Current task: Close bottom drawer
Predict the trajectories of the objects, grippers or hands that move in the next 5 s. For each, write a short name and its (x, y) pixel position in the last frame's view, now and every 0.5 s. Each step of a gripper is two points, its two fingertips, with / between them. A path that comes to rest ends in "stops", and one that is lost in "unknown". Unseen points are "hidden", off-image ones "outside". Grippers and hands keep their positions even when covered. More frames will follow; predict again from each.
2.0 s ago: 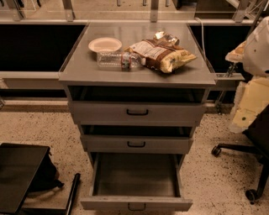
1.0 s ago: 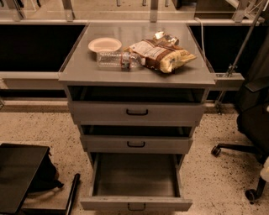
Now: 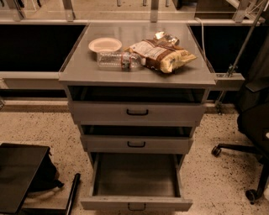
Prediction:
white gripper with yellowish fingers: (267, 141)/(266, 196) (262, 152)/(265, 205) (255, 164)/(265, 213) (247, 167)/(259, 213) (232, 170)/(248, 213) (223, 168)/(239, 213) (196, 165)/(213, 207) (193, 165)/(209, 209) (196, 176)/(210, 212) (199, 189)/(209, 213) (199, 200)/(206, 213)

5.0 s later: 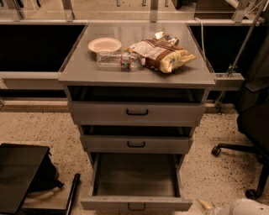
gray drawer with black handle: (137, 183) (137, 183) (137, 183) (137, 183) (137, 183) (137, 183) (137, 183) (137, 183) (137, 183) (137, 181) (137, 176)
white gripper with yellowish fingers: (199, 200)/(206, 213) (196, 201)/(203, 213) (192, 206)/(198, 213) (188, 210)/(193, 213) outside outside outside outside (162, 210)/(163, 213) (157, 205)/(157, 213) (155, 199)/(154, 213)

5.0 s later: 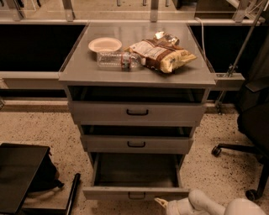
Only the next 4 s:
gray drawer with black handle: (137, 176) (137, 171) (137, 169) (137, 167) (137, 163) (137, 159) (137, 158) (137, 157) (137, 155)
white gripper with yellowish fingers: (155, 199)/(154, 213) (155, 194)/(153, 213) (155, 190)/(154, 213) (156, 185)/(155, 213) (160, 175)/(157, 208) (161, 171)/(157, 203) (162, 168)/(157, 198) (161, 168)/(157, 193) (162, 166)/(156, 191)

